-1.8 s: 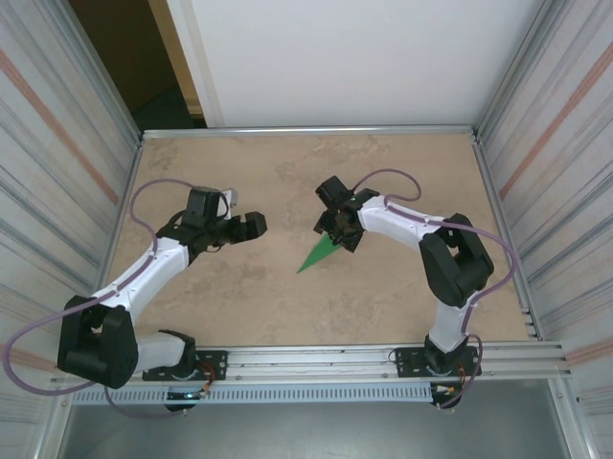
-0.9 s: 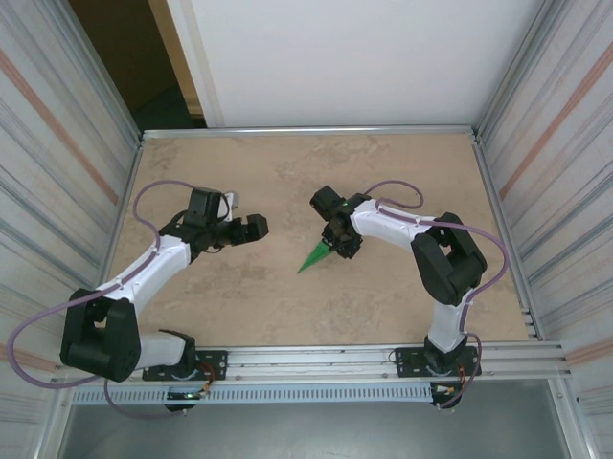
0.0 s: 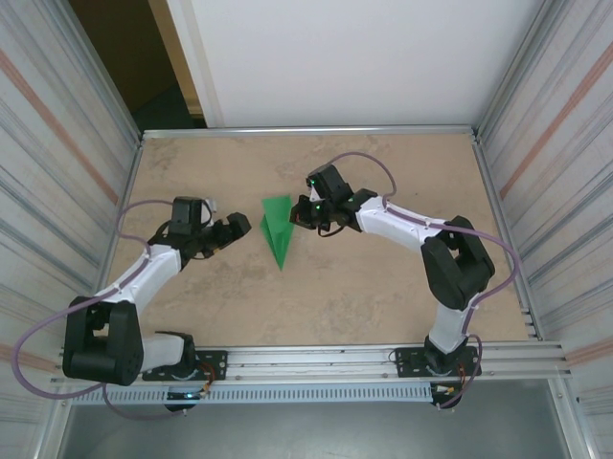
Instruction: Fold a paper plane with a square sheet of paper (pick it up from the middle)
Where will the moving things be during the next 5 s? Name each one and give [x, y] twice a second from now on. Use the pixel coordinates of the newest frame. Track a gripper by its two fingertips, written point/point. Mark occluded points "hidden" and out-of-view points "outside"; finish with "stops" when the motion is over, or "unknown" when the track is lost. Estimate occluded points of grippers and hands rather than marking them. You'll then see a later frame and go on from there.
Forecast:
green paper plane: [278, 226] [282, 251] [294, 250] [295, 249] [297, 246] [297, 244] [296, 246] [296, 247] [296, 247] [300, 245] [311, 237]
robot's left gripper: [225, 241]/[248, 226] [235, 245]/[252, 232] [265, 255]/[279, 246] [281, 248]/[286, 245] [280, 244]/[280, 243] [278, 246]/[279, 245] [279, 246]/[279, 246] [280, 246]/[280, 246] [280, 247]/[281, 246] [280, 247]/[281, 246] [272, 247]/[278, 243]
robot's right gripper: [292, 219]/[292, 219] [294, 242]/[295, 243] [306, 245]/[307, 245] [306, 245]/[307, 245] [314, 239]/[314, 239] [318, 240]/[319, 241] [312, 235]/[326, 239] [287, 257]/[304, 256] [286, 257]/[301, 256] [292, 258]/[301, 258] [300, 256]/[303, 256]

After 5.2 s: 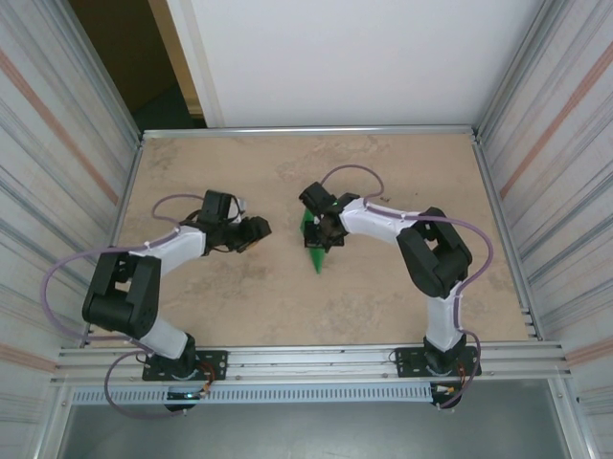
green paper plane: [315, 234] [336, 211] [335, 210] [333, 208] [332, 206] stops
robot's left gripper: [259, 240]/[271, 233] [240, 245]/[262, 233] [236, 246]/[262, 234] [236, 246]/[262, 233] [236, 248]/[261, 235] [235, 243]/[261, 231] [218, 216]/[246, 204] [164, 232]/[197, 218] [177, 224]/[211, 221] [186, 219]/[218, 220] [187, 214]/[219, 215]
robot's right gripper: [315, 244]/[316, 244] [335, 220]/[337, 220] [333, 224]/[339, 224] [332, 219]/[341, 219] [332, 214]/[343, 214] [331, 213]/[345, 212] [344, 182]/[368, 184] [433, 199]/[466, 214] [435, 213]/[467, 226] [416, 211]/[447, 217] [414, 209]/[446, 214]

